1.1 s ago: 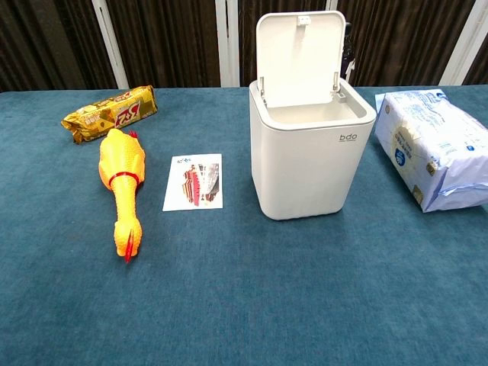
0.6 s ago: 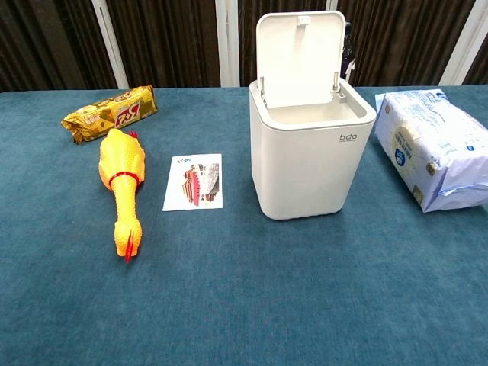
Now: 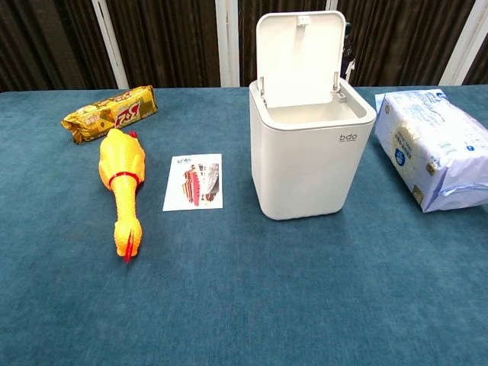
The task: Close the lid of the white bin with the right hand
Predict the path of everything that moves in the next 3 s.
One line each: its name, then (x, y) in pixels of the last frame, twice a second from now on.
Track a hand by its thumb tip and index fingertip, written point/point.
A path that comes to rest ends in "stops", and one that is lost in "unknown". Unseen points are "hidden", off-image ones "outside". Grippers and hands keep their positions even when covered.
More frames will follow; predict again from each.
white bin lid: (300, 59) (300, 59) (300, 59) (300, 60) (304, 65) (307, 87) (309, 100)
right robot hand: outside outside (390, 4)/(353, 0) (362, 14)/(323, 20) (358, 36)/(319, 37) (364, 83)/(323, 84) (363, 111)/(321, 110)

